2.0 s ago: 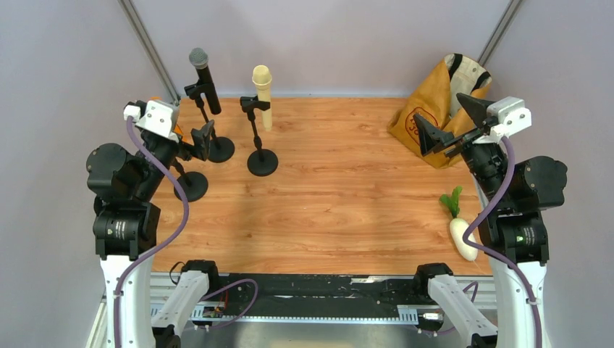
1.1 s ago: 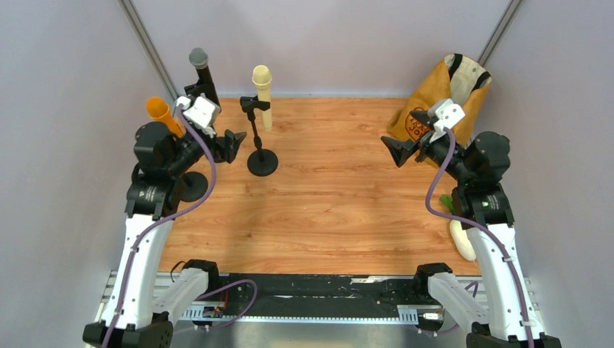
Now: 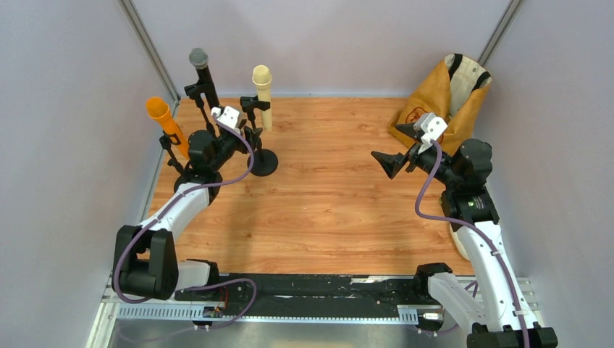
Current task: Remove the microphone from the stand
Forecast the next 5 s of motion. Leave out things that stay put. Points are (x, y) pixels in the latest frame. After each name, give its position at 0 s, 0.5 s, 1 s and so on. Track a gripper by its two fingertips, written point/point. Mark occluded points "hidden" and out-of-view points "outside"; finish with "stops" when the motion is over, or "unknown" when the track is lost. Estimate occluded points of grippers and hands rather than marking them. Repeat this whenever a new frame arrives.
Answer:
cream microphone: (263, 96) (263, 96) (263, 96) (270, 99) (279, 103) (288, 108) (308, 123) (317, 138) (323, 147) (323, 149) (319, 146)
black microphone stand: (259, 137) (259, 137) (259, 137) (262, 137) (271, 142) (282, 149) (297, 163) (302, 174) (306, 181) stops
robot's left gripper: (247, 120)/(262, 128) (249, 118)/(261, 124) (250, 118)/(259, 122) (260, 121)/(260, 121) (263, 123)/(263, 123) (274, 131)/(274, 131) (307, 152)/(307, 152) (309, 158)/(309, 158) (303, 155)/(314, 170) (301, 163)/(311, 183) (289, 148)/(301, 167)
robot's right gripper: (372, 151)/(394, 126) (371, 154)/(392, 128) (371, 154)/(391, 129) (370, 155)/(390, 129) (370, 155)/(390, 129) (368, 159)/(387, 133) (369, 162)/(387, 134) (371, 163)/(389, 136) (373, 162)/(390, 136) (369, 164)/(383, 137) (345, 160)/(355, 131)

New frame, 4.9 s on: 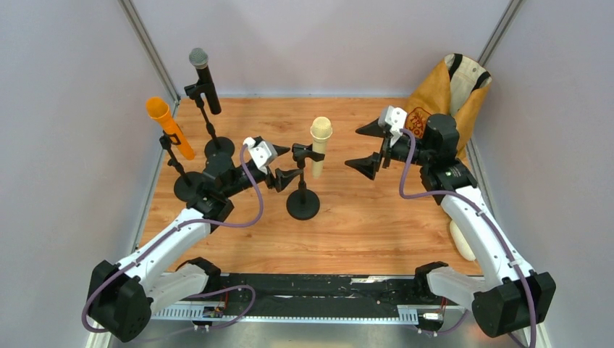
robot's left gripper: (290, 149)/(302, 168) (295, 141)/(302, 165) (299, 145)/(305, 168) (302, 143)/(307, 164) stops
robot's right gripper: (346, 161)/(356, 131) (333, 150)/(343, 121) (315, 155)/(322, 129) (312, 150)/(319, 128) (312, 148)/(315, 136) stops

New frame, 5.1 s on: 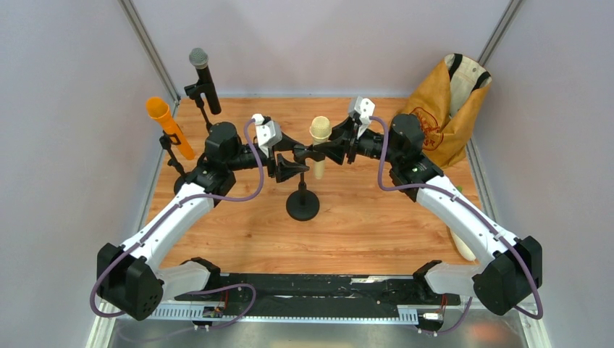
cream microphone: (320, 146) (319, 150) (321, 148) (322, 145) (328, 138) (338, 129) (341, 126) (344, 123) (344, 123) (355, 114) hidden
robot's right gripper: (314, 145)/(318, 136) (314, 149)/(317, 139) (314, 148)/(317, 139) (316, 145)/(320, 135) (322, 138)/(327, 128) (332, 128)/(339, 118) (334, 127)/(341, 118) (336, 124)/(344, 115) (337, 123)/(344, 114) (346, 114)/(354, 106) (365, 120)/(374, 113)

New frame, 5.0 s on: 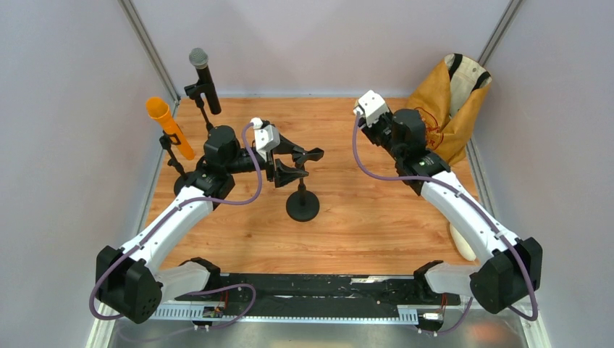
black microphone stand: (304, 184) (304, 184) (304, 184) (304, 185) (304, 185) (302, 188) (299, 185) (298, 184) (299, 183) (301, 177) (306, 156)
robot's left gripper: (304, 151)/(309, 172) (304, 151)/(309, 173) (303, 151)/(308, 174) (303, 151)/(308, 174) (304, 151)/(308, 174) (302, 156)/(303, 182) (283, 140)/(290, 166) (266, 139)/(275, 162) (266, 148)/(276, 167) (263, 143)/(275, 160) (269, 148)/(279, 165)
robot's right gripper: (366, 121)/(375, 114) (376, 157)/(381, 149) (381, 164)/(385, 157) (384, 166)/(393, 152) (379, 142)/(394, 124) (347, 171)/(357, 145) (312, 186)/(318, 160) (298, 191)/(303, 167) (290, 194)/(297, 177) (293, 187)/(295, 182) (299, 168)/(301, 163)

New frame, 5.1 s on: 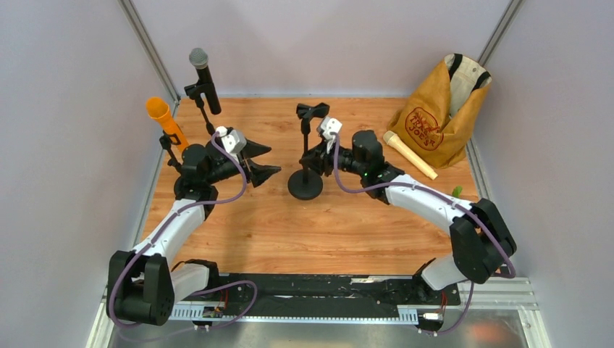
black microphone stand: (307, 153) (312, 149) (317, 144) (315, 139) (312, 135) (313, 138) (312, 139) (311, 139) (312, 143) (315, 150) (314, 149)
robot's left gripper: (271, 149)/(280, 167) (301, 149)/(304, 171) (310, 158)/(314, 179) (317, 170)/(318, 173) (312, 160)/(313, 162) (310, 163)/(312, 165) (310, 163)/(312, 165) (311, 164)/(313, 165) (315, 171)/(316, 173) (318, 177)/(319, 180) (318, 178)/(319, 181)
robot's right gripper: (301, 160)/(303, 155) (307, 139)/(309, 135) (308, 149)/(309, 145) (308, 153)/(310, 149) (308, 145)/(316, 133) (308, 142)/(318, 135) (303, 147)/(310, 142) (305, 146)/(308, 143) (308, 152)/(310, 148) (310, 159)/(311, 154) (311, 160)/(315, 147)

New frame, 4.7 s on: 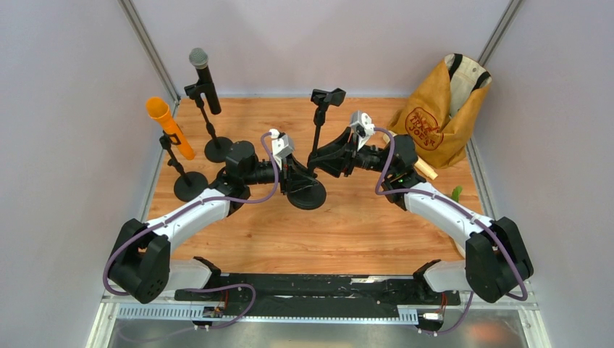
black microphone stand: (315, 150) (313, 148) (312, 145) (311, 144) (311, 143) (312, 146) (317, 154) (323, 164) (323, 168) (318, 163) (310, 156)
robot's left gripper: (318, 178)/(319, 180) (317, 177)/(318, 180) (313, 168)/(314, 171) (311, 164)/(312, 166) (313, 168)/(314, 171) (313, 169)/(314, 171) (314, 180)/(315, 183) (318, 187)/(318, 190) (318, 189)/(319, 192) (318, 185)/(319, 188) (306, 159)/(308, 161)
robot's right gripper: (310, 160)/(312, 152) (312, 159)/(316, 145) (316, 155)/(321, 140) (310, 147)/(319, 134) (305, 151)/(317, 138) (318, 144)/(330, 129) (348, 113)/(369, 102) (383, 85)/(411, 78) (342, 121)/(360, 102) (331, 134)/(346, 111) (344, 118)/(364, 99)

